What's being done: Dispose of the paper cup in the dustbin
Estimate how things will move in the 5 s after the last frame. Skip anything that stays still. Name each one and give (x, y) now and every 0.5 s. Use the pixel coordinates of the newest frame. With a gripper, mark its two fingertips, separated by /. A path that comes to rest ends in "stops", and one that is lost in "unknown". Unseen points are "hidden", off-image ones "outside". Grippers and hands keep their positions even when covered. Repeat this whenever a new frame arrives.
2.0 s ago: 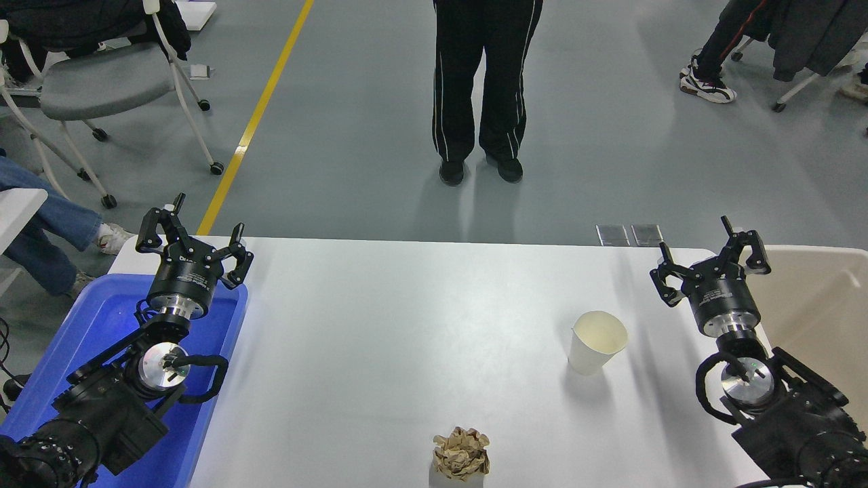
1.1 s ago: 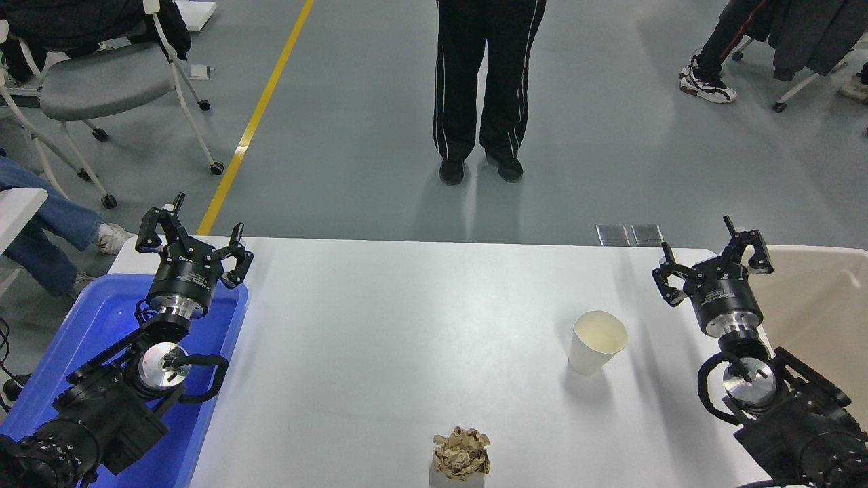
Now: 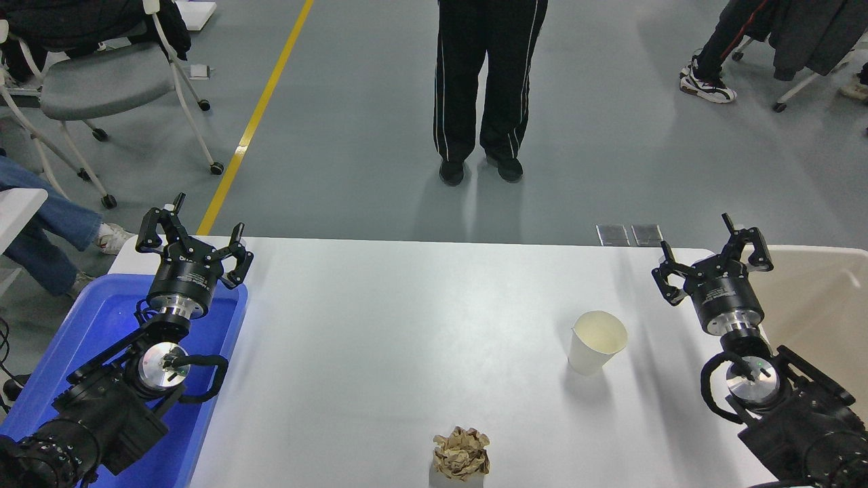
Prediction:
white paper cup: (595, 342) (595, 342) (595, 342) (595, 342) (595, 342) (595, 342) (595, 342) (595, 342) (594, 342) (587, 339) (594, 320)
robot's right gripper: (727, 213)/(670, 238) (707, 196)/(660, 233) (676, 200)/(656, 247) (633, 224)/(644, 266) (605, 287)/(640, 305) (613, 355)/(656, 343) (602, 336)/(645, 326) (587, 330)/(625, 323) (601, 336)/(601, 336) (596, 335)/(596, 335) (605, 313)/(605, 313)

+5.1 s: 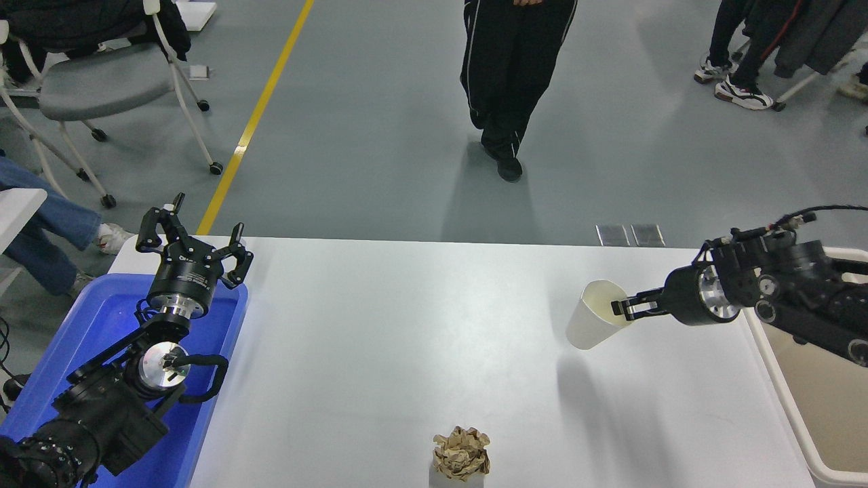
white paper cup: (597, 314) (629, 260) (660, 253) (724, 243) (792, 258) (847, 274) (865, 313) (858, 351) (846, 378) hidden hidden
robot's right gripper: (613, 299)/(613, 299) (637, 252)/(637, 252) (669, 245)/(669, 245) (745, 238)/(745, 238) (818, 257)/(818, 257) outside outside outside outside outside outside

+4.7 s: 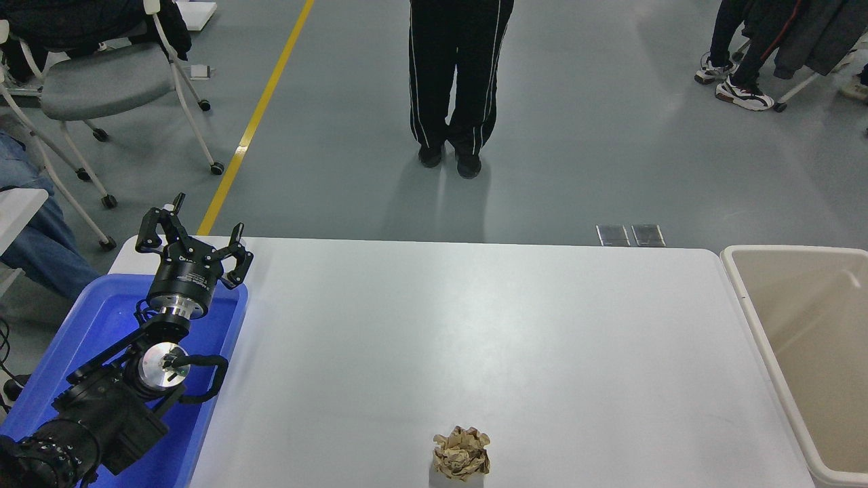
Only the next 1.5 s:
robot's right gripper: outside outside (793, 232)/(765, 279) (720, 197)/(683, 239)

